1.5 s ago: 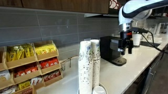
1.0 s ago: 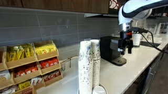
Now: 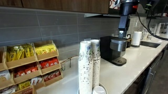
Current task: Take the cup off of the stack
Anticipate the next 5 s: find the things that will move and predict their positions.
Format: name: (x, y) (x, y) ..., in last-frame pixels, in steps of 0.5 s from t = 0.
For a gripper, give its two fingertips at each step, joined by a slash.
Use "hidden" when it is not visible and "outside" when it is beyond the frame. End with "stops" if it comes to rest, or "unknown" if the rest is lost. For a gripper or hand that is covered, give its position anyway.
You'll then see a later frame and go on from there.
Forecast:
gripper: (124, 37)/(121, 39) (122, 36)/(120, 38) (110, 33)/(107, 34) (100, 34)/(95, 35) (97, 35)/(91, 36) (98, 35)/(92, 37) (99, 37)/(93, 39) (98, 39)/(92, 41) (98, 39)/(92, 41) (98, 40)/(92, 42) (96, 41)/(92, 43)

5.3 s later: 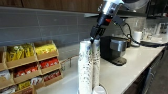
patterned white paper cup: (95, 50) (94, 48) (94, 46) (94, 35) (97, 31) (102, 34) (108, 38) (113, 48) (116, 56) (116, 61) (114, 67)
gripper: (96, 41)/(92, 42) (96, 39)/(92, 40) (96, 37)/(92, 38) (97, 29)/(92, 29) (100, 17)/(95, 16) (105, 15)/(101, 14) (111, 24)/(107, 24) (116, 41)/(112, 42) (117, 50)/(114, 52) (118, 53)/(114, 55) (116, 61)/(112, 62)

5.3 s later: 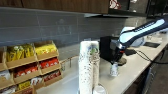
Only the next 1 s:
patterned white paper cup: (114, 69) (114, 73) (114, 74)
gripper: (116, 63)/(112, 64) (116, 63)/(111, 64) (117, 51)/(112, 52)

